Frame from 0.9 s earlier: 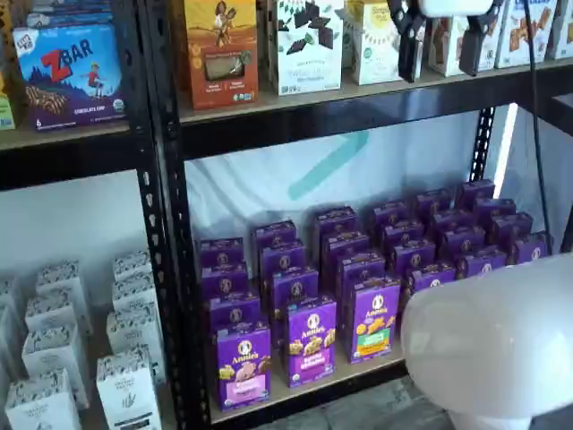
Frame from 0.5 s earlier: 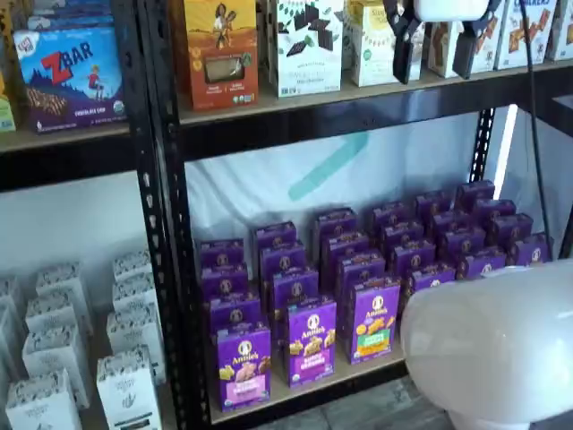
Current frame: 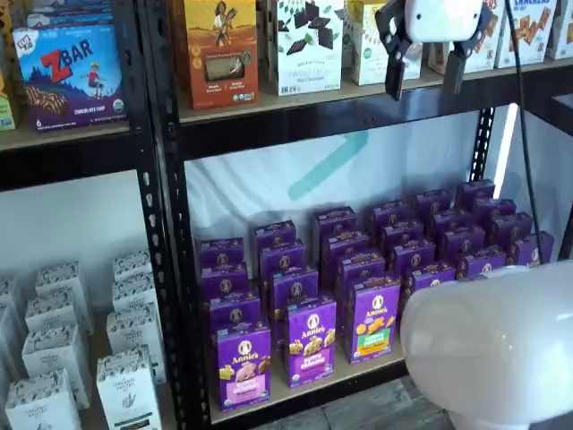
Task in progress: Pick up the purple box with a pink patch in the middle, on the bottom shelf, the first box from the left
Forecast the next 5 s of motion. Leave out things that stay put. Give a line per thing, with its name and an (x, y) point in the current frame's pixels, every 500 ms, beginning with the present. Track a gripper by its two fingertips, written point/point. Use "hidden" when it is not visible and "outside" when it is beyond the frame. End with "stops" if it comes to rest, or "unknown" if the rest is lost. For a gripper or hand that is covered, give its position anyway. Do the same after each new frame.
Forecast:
black two-finger gripper: (396, 99)/(455, 94) (385, 128)/(442, 123) (371, 169)/(425, 165) (358, 209)/(408, 205) (348, 247)/(396, 242) (339, 279)/(385, 273) (330, 310)/(376, 304) (321, 341)/(366, 334) (313, 353)/(357, 346) (305, 360)/(348, 354) (296, 368)/(338, 361)

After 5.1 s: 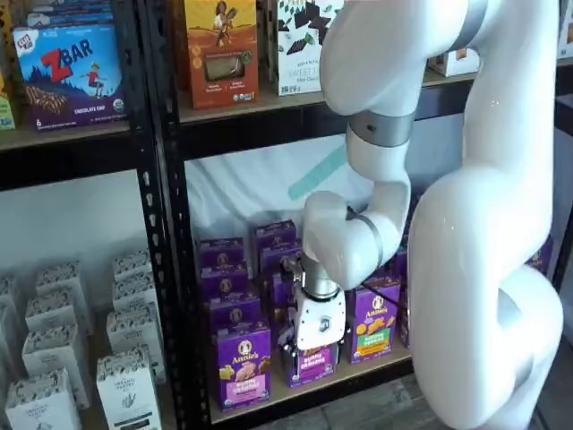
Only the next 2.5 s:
black two-finger gripper: (295, 369)/(337, 363) (285, 362)/(326, 355) (275, 355)/(315, 348) (266, 347)/(304, 340) (261, 339)/(298, 332) (258, 335)/(295, 329)

